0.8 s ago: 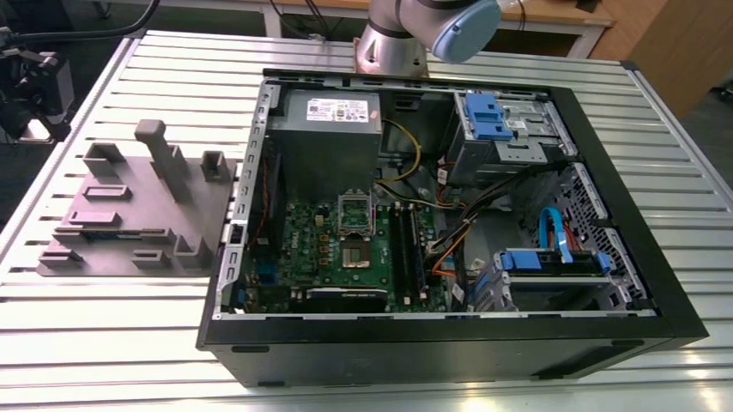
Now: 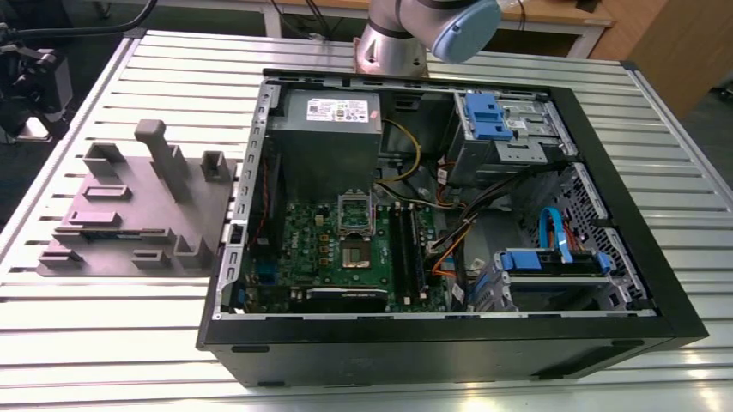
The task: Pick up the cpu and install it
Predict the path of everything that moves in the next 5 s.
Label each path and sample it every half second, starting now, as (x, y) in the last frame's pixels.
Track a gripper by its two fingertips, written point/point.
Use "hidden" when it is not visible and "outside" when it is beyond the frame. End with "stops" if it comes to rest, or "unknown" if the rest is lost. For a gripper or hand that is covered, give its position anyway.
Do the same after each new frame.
silver CPU chip: (35, 128) (34, 127) (32, 125) (30, 124) (28, 122) (26, 121) (24, 119) (22, 117) (20, 115) (18, 112) (16, 110)
gripper: (62, 141)/(27, 139) (61, 139)/(25, 138) (60, 138)/(24, 136) (59, 136)/(23, 135) (57, 135)/(21, 133) (56, 133)/(20, 132) (54, 131)/(18, 130) (53, 129)/(16, 128) (51, 127)/(14, 126) (50, 125)/(12, 123) (47, 122)/(10, 121)

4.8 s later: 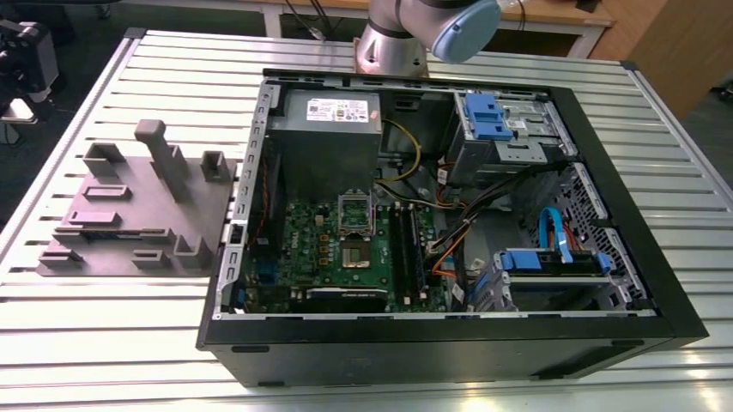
silver CPU chip: (17, 111) (14, 108) (11, 104) (9, 100) (7, 96) (4, 92) (2, 89) stops
gripper: (48, 124)/(11, 122) (46, 121)/(8, 119) (43, 117)/(5, 116) (41, 114)/(2, 112) (38, 111)/outside (34, 105)/outside (31, 102)/outside stops

